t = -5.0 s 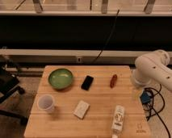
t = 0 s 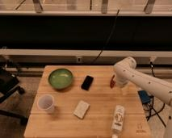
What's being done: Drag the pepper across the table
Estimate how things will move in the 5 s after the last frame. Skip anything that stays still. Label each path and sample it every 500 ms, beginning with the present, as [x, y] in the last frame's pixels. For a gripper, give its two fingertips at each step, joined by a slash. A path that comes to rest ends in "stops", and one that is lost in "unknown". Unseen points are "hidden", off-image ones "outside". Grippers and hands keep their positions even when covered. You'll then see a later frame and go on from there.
robot's right gripper: [123, 95]/[114, 81] [123, 95]/[114, 82] [124, 96]/[114, 82] [124, 96]/[115, 82] [125, 97]/[115, 83] [124, 96]/[116, 85] [123, 94]/[118, 88] [123, 93]/[119, 88] [124, 90]/[114, 78] [122, 88]/[111, 76] [119, 86]/[108, 76]

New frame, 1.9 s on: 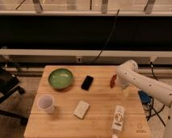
robot's right gripper: [125, 97]/[115, 83] [124, 96]/[116, 85] [124, 95]/[118, 87] [123, 93]/[120, 89] [124, 91]/[116, 80] [123, 88]/[112, 76] [120, 86]/[108, 75] [117, 87]/[106, 77] [114, 85]/[109, 81] [112, 84]/[111, 83] [112, 86]/[111, 85]

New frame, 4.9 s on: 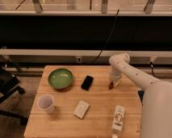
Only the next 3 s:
dark red pepper: [112, 83] [113, 85] [114, 87] [116, 88] [116, 89] [116, 90] [116, 90]
robot's right gripper: [112, 85]/[111, 85] [113, 88]/[112, 87] [114, 89]/[113, 88] [115, 90]/[114, 89] [116, 91]/[115, 90] [116, 91]/[115, 91] [116, 93]/[115, 92]

